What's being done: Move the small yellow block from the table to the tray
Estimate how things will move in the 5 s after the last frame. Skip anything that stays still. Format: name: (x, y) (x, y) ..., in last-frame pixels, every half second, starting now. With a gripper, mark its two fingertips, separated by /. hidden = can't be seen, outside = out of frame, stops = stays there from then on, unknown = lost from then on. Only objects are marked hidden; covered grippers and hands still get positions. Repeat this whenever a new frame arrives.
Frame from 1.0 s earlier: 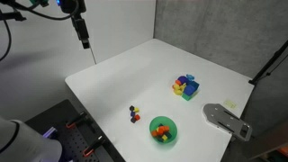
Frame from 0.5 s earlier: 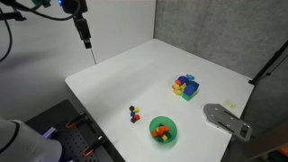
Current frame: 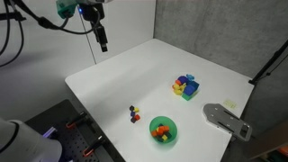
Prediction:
gripper: (104, 52)/(99, 43) (125, 65)/(119, 56) (137, 84)/(131, 76) (140, 93)/(134, 84) (139, 99)/(134, 89) (140, 106)/(137, 96) (140, 111)/(137, 102) (138, 114)/(136, 104) (139, 114)/(136, 104) (140, 112)/(137, 102) (138, 112)/(136, 104)

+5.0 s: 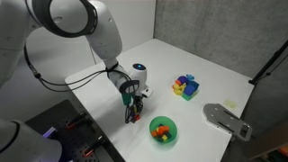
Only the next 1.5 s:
small yellow block: (136, 110) (139, 106) (150, 111) (160, 116)
gripper: (138, 112)/(136, 104) (139, 108)/(138, 105) (150, 107)/(149, 103) (162, 123)/(162, 117)

